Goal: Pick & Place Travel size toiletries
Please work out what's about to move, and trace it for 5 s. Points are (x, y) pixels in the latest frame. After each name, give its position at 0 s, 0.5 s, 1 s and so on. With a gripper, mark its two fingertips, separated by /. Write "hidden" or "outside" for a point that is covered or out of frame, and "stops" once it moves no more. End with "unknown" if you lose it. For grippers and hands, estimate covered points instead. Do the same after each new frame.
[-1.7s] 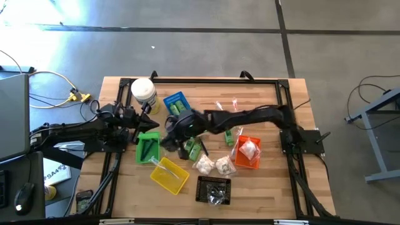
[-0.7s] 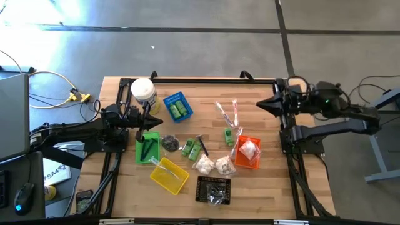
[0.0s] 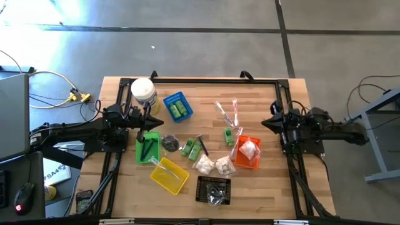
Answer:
robot's left gripper: (164, 123)/(164, 123) (165, 120)/(165, 120) (165, 119)/(165, 119) (165, 119)/(165, 119) (165, 118)/(165, 118) (165, 119)/(165, 119) (165, 116)/(165, 116) (177, 110)/(177, 110) (214, 107)/(214, 108) (224, 104)/(221, 112) (227, 111)/(223, 119)
robot's right gripper: (263, 123)/(263, 123) (258, 123)/(258, 123) (256, 127)/(256, 127) (260, 128)/(260, 128) (261, 128)/(260, 128) (259, 124)/(259, 124) (259, 124)/(259, 124) (259, 124)/(259, 124) (258, 125)/(258, 125) (259, 127)/(259, 127) (260, 130)/(260, 130)

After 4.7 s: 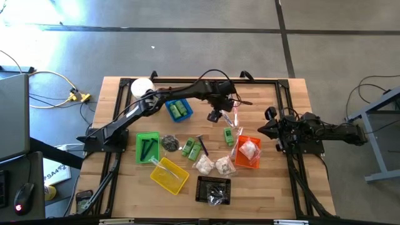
wrapped blue and white toothbrush: (225, 114) (225, 114) (225, 114) (225, 114) (222, 117) (217, 114) (213, 103) (206, 91) (176, 80) (148, 96) (149, 110)
robot's left gripper: (225, 107)/(222, 115) (228, 112)/(224, 120) (227, 113)/(223, 121) (227, 116)/(223, 123) (222, 120)/(220, 123) (221, 116)/(221, 117) (218, 105)/(218, 105) (206, 93)/(206, 94) (178, 79)/(178, 80) (148, 91)/(148, 91) (152, 106)/(152, 106)

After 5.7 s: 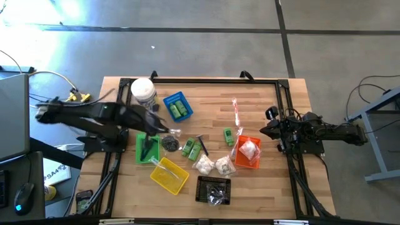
wrapped blue and white toothbrush: (168, 131) (170, 151) (166, 167) (164, 172) stops
robot's left gripper: (169, 131)/(169, 131) (171, 152)/(170, 152) (167, 166)/(167, 166) (166, 173)/(166, 173) (166, 175)/(166, 176) (166, 173)/(163, 179) (167, 158)/(166, 160) (159, 125)/(159, 125) (157, 116)/(157, 116) (158, 120)/(158, 120) (160, 122)/(160, 122)
robot's right gripper: (261, 130)/(261, 130) (261, 130)/(261, 130) (261, 131)/(261, 131) (261, 131)/(261, 131) (260, 131)/(260, 131) (260, 131)/(260, 131) (259, 132)/(259, 132) (259, 132)/(259, 132) (259, 132)/(259, 132) (256, 126)/(256, 126) (257, 118)/(257, 118)

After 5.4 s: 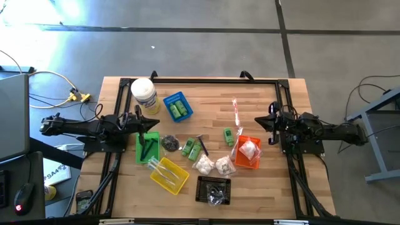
clear bag of black items: (170, 143) (170, 143) (170, 143) (170, 143) (170, 143) (170, 142) (170, 141) (170, 141) (169, 141) (169, 139) (172, 132)
robot's right gripper: (256, 119)/(256, 119) (247, 114)/(247, 114) (210, 118)/(211, 116) (177, 136)/(179, 129) (174, 147)/(176, 141) (173, 146)/(175, 139) (174, 139)/(177, 132) (175, 141)/(177, 134) (174, 142)/(177, 135) (174, 137)/(175, 137) (174, 130)/(174, 130)

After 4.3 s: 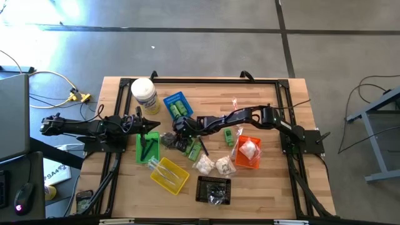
clear bag of black items: (169, 140) (169, 137) (175, 125) (209, 124) (237, 124) (243, 128) (241, 131) (233, 146) (226, 161) (219, 174) (216, 182)
robot's right gripper: (174, 139)/(175, 136) (173, 134)/(173, 134) (181, 121)/(181, 121) (218, 113)/(218, 113) (245, 120)/(245, 120) (249, 124)/(249, 124) (249, 124)/(249, 124) (242, 135)/(242, 135) (229, 157)/(229, 157) (223, 174)/(223, 173) (221, 175)/(221, 175)

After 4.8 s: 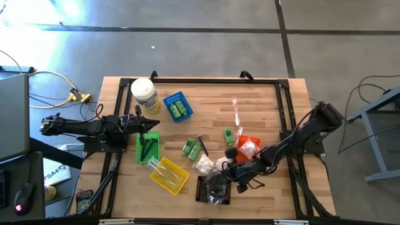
robot's right gripper: (222, 174)/(222, 174) (221, 178)/(221, 177) (220, 180)/(217, 173) (218, 175)/(217, 168) (229, 176)/(228, 170) (228, 181)/(228, 175) (226, 179)/(226, 176) (224, 174)/(224, 174) (223, 172)/(223, 172) (224, 177)/(224, 176) (227, 187)/(227, 186)

